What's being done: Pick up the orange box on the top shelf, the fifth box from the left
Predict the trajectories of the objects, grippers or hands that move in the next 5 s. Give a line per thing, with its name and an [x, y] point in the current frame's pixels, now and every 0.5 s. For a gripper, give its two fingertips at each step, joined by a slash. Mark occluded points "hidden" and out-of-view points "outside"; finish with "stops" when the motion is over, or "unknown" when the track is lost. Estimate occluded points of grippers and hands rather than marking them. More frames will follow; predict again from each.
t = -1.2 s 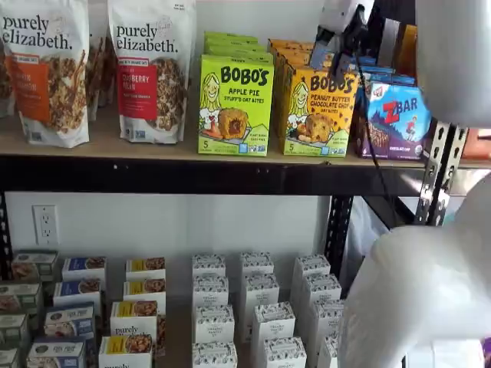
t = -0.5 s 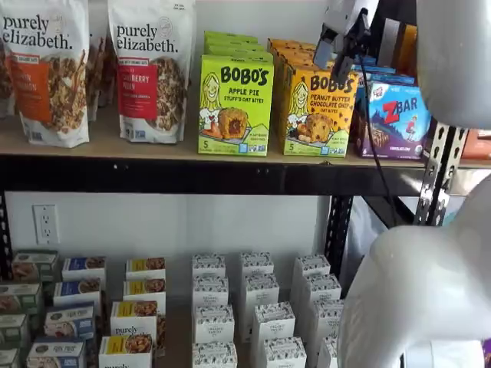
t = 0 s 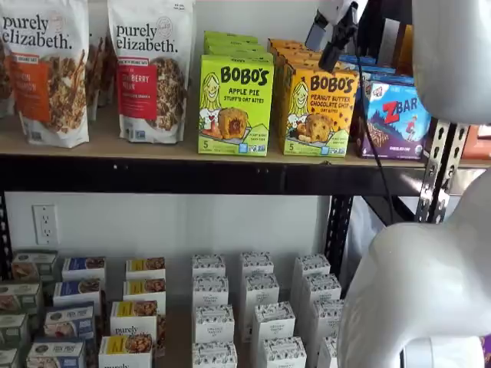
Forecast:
robot gripper: [325, 69]/[311, 48] [330, 75]/[315, 54] [334, 82]/[318, 60] [336, 88]/[320, 66] [335, 94]/[320, 71] [335, 98]/[320, 74] [334, 99]/[321, 76] [331, 95]/[322, 81] stops

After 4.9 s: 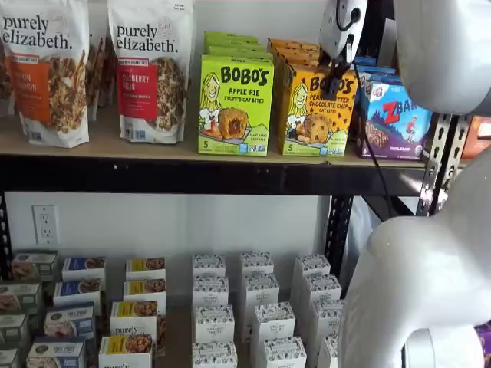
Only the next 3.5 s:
orange Bobo's oat bites box: [317, 110] [317, 109] [316, 104] [314, 97] [321, 96] [334, 105] [347, 118] [361, 131]
robot gripper: [331, 95]/[322, 81] [331, 94]/[322, 79] [330, 88]/[321, 73] [328, 80]/[320, 65] [336, 79]/[327, 63] [350, 88]/[339, 71] [365, 101]/[353, 82] [380, 114]/[366, 93]

